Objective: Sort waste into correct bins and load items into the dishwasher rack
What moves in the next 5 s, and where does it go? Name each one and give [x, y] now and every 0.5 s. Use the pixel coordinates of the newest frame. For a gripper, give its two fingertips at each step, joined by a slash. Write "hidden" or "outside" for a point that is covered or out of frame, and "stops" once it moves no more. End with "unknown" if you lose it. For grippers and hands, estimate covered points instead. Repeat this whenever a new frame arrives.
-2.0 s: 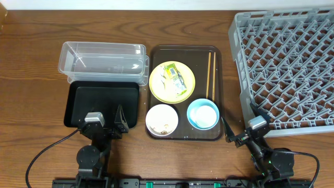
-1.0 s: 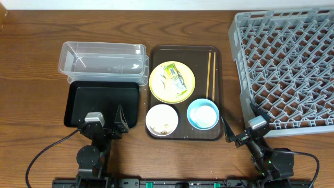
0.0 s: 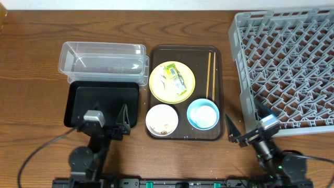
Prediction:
white cup: [205, 116] [205, 116] [205, 116] [205, 116] [204, 112] [190, 89] [189, 96] [188, 93] [235, 96] [269, 100] [266, 103]
robot's left gripper: [99, 99]/[127, 104] [124, 77]/[148, 85] [173, 96]/[193, 107] [199, 108]/[213, 114] [203, 108]/[204, 108] [184, 85]/[184, 85] [184, 93]/[184, 93] [185, 91]/[185, 92] [184, 90]/[185, 95] [184, 90]/[185, 95] [184, 87]/[185, 95]
robot's right gripper: [226, 115]/[253, 101] [223, 89]/[249, 81] [227, 83]/[251, 86] [238, 88]/[262, 96] [238, 88]/[262, 95] [210, 91]/[224, 76] [188, 107]/[193, 88] [189, 105]/[193, 91] [245, 80]/[258, 80] [266, 99]/[281, 107] [256, 93]/[278, 107]

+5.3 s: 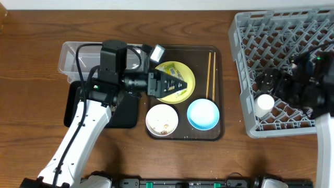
crumpled white napkin: [160, 80] hidden hidden hidden hidden hidden [130, 64] stops
yellow-green snack wrapper: [176, 79] [176, 79] [176, 79] [176, 79] [176, 79] [176, 79] [176, 81] [164, 80] [133, 70] [119, 69] [117, 69]
robot's left gripper: [182, 78]/[188, 85] [170, 79]/[189, 81] [165, 72]/[180, 74] [165, 78]/[166, 78] [137, 47]/[142, 47] [153, 55]/[171, 54] [176, 76]/[185, 76] [173, 67]/[174, 67] [126, 50]/[139, 47] [150, 74]/[168, 75] [180, 114]/[192, 116]
robot's right gripper: [257, 78]/[280, 90] [256, 79]/[278, 88] [251, 80]/[274, 89] [248, 81]/[271, 88] [248, 81]/[270, 88] [248, 81]/[270, 89] [248, 81]/[270, 89] [248, 81]/[271, 88] [248, 81]/[270, 89] [248, 83]/[271, 91] [248, 85]/[271, 94]

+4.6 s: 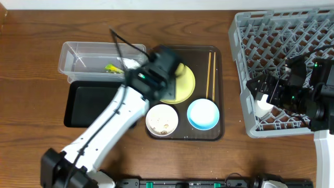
pinkish white bowl: [162, 120] [162, 120] [161, 118] [149, 110] [129, 100] [126, 99] [122, 97] [121, 95] [122, 95] [127, 93] [151, 108]
leftover rice: [162, 122] hidden hidden hidden [128, 105] [124, 108] [120, 111] stops
robot's left gripper: [159, 82]/[176, 84] [181, 117]/[191, 118] [184, 121]/[185, 121] [166, 97]/[167, 97] [137, 90]/[137, 90] [124, 91]/[124, 91] [119, 88]/[119, 88] [116, 86]/[116, 86] [119, 85]/[119, 85] [118, 82]/[118, 82] [164, 93]/[165, 93]

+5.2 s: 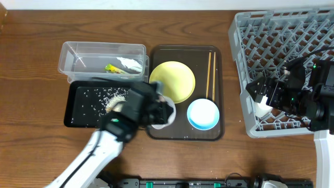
pinkish white bowl: [159, 112] [169, 118] stops
robot's left gripper: [177, 106]/[178, 106] [178, 116]/[185, 117] [160, 91]/[177, 93] [105, 88]/[128, 87] [97, 93]/[125, 91] [96, 93]/[126, 91] [75, 85]/[105, 78] [88, 106]/[112, 102] [92, 105]/[116, 102] stops
robot's right gripper: [248, 87]/[271, 95] [248, 86]/[271, 95] [239, 88]/[263, 93] [230, 88]/[256, 88] [230, 88]/[256, 88] [230, 88]/[256, 89] [230, 88]/[256, 89] [230, 88]/[256, 89] [230, 88]/[256, 89] [230, 86]/[256, 86] [209, 104]/[226, 104]

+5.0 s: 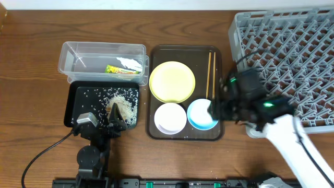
pinkish white bowl: [170, 119] [170, 119] [170, 119] [170, 119] [170, 119] [170, 119] [170, 119] [201, 101] [240, 80] [278, 59] [286, 60]
light blue bowl: [203, 114] [203, 115] [214, 87] hidden [279, 55] [269, 67] [263, 77] [262, 79] [261, 79] [260, 79] hidden
robot's right gripper: [209, 109]/[224, 109] [216, 116]/[220, 117] [225, 93]/[225, 93] [284, 59]/[284, 59] [290, 53]/[290, 53] [275, 69]/[279, 68] [231, 84]/[249, 80] [179, 112]/[192, 109] [196, 116]/[196, 116] [287, 65]/[287, 65] [330, 67]/[330, 67]

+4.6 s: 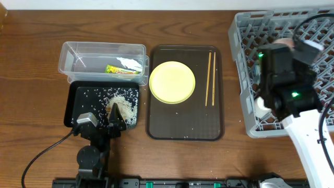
pinkish white bowl: [286, 54] [286, 62] [286, 70] [280, 73] [273, 76] [273, 76] [273, 76] [273, 76] [273, 76] hidden hidden
yellow plate: [172, 82] [172, 82] [172, 82] [172, 82] [172, 82] [173, 84] [197, 64] [281, 42] [307, 46] [306, 51] [301, 55]
robot's right gripper: [306, 67]/[306, 67] [326, 68]/[326, 68] [298, 73]/[302, 72] [263, 72]/[282, 72] [192, 85]/[204, 84] [194, 91]/[194, 91] [227, 62]/[227, 62] [313, 53]/[313, 53] outside [331, 55]/[331, 55] [279, 59]/[303, 53]

